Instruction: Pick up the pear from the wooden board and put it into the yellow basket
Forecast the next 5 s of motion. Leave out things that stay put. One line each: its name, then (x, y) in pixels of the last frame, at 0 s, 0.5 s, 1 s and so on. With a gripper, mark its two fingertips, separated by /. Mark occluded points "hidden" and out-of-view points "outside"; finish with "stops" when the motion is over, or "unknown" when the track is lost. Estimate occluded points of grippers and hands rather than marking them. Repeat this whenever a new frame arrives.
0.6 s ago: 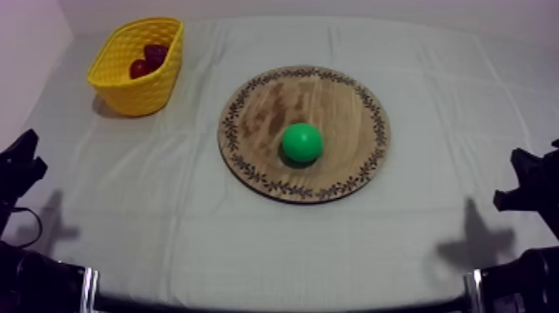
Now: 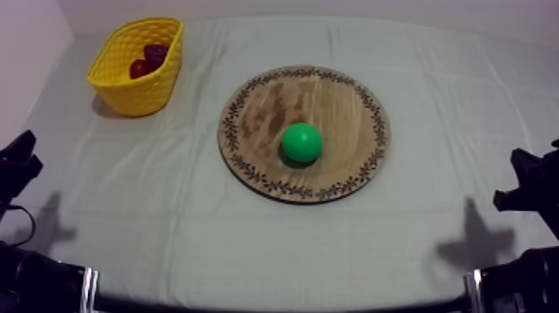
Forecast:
robot's left gripper: (35, 140)/(35, 140) (15, 75)/(15, 75) outside outside (264, 34)/(264, 34) (284, 82)/(293, 84) (255, 81)/(312, 87) (250, 97)/(314, 108) (258, 123)/(316, 136) (270, 130)/(324, 145) (274, 128)/(316, 142)

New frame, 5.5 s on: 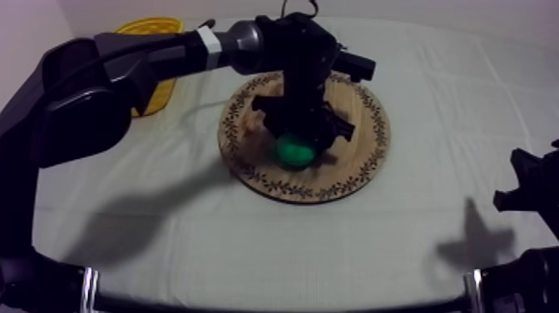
green pear: (296, 148) (273, 134) (212, 79) (143, 39) (133, 24) (145, 45) (145, 59) (144, 74) stops
robot's left gripper: (278, 134)/(314, 150) (265, 121)/(300, 135) (197, 72)/(233, 84) (130, 29)/(164, 32) (128, 25)/(159, 26) (140, 44)/(169, 45) (130, 41)/(175, 38) (102, 8)/outside outside (1, 20)/(1, 20) (24, 108)/(24, 108)

